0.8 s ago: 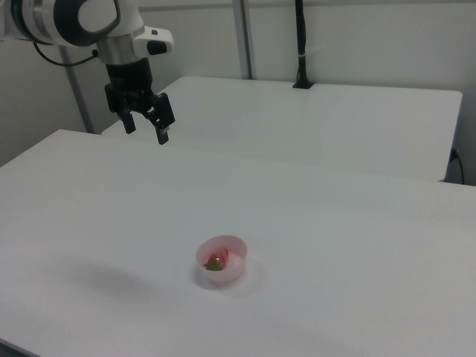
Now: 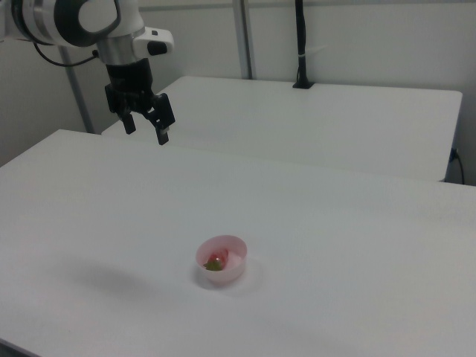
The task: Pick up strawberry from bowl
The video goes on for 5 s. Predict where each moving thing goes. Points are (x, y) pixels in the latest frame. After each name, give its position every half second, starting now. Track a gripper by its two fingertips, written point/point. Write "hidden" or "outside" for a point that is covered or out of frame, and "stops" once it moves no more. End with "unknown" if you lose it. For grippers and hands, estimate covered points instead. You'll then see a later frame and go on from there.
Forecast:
red strawberry: (216, 260) (216, 260) (216, 260) (216, 260) (216, 260) (216, 260) (216, 258) (215, 256) (214, 253) (232, 263) (259, 280)
gripper: (162, 142)/(132, 132) (162, 142)/(132, 132) (175, 161)/(141, 157) (212, 207)/(178, 203) (224, 242)/(209, 225) (230, 260)/(219, 240) (229, 264)/(220, 247) (226, 267)/(216, 251) (222, 264)/(216, 254) (222, 244)/(214, 235) (264, 257)/(248, 253)

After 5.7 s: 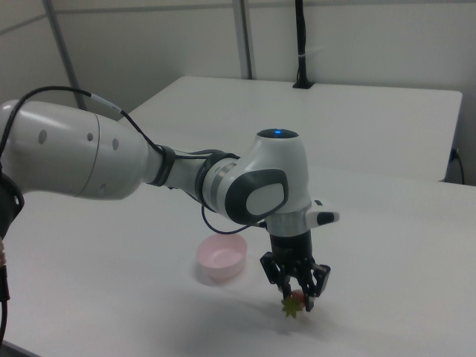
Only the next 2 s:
red strawberry: (295, 303) (298, 309) (301, 315) (303, 318) (303, 318)
gripper: (309, 308)/(290, 303) (319, 284)/(282, 273) (238, 192)/(207, 181) (161, 146)/(135, 134) (166, 137)/(135, 129)

